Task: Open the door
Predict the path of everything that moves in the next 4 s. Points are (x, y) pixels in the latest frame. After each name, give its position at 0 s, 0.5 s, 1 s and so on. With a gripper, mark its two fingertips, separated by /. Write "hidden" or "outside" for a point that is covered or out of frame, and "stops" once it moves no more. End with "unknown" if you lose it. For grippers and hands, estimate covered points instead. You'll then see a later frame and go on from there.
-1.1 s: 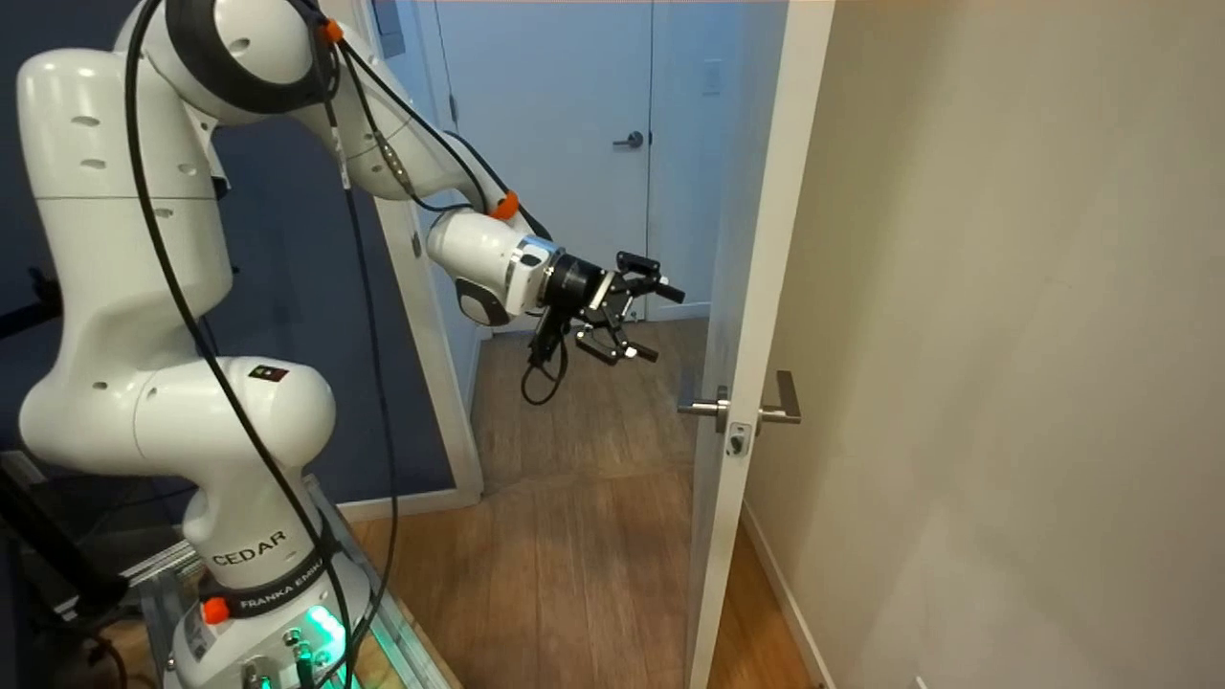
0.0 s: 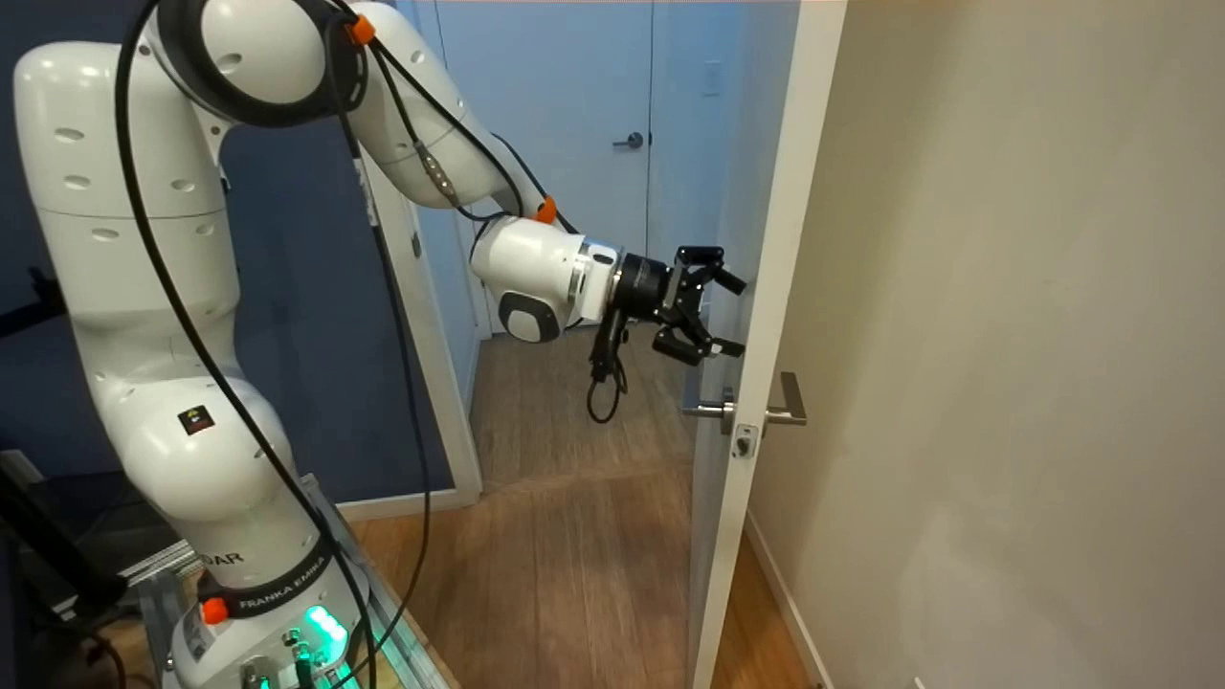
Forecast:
white door with metal lever handle: (758, 312) (780, 309) (804, 306) (820, 304) (843, 303) (866, 300) stops
gripper: (742, 344)/(750, 286) (774, 345)/(776, 287) (810, 354)/(808, 292) (838, 379)/(838, 312) (874, 391)/(878, 321) (869, 412)/(878, 345) (749, 420)/(768, 364) (667, 432)/(692, 380) (669, 431)/(693, 380)

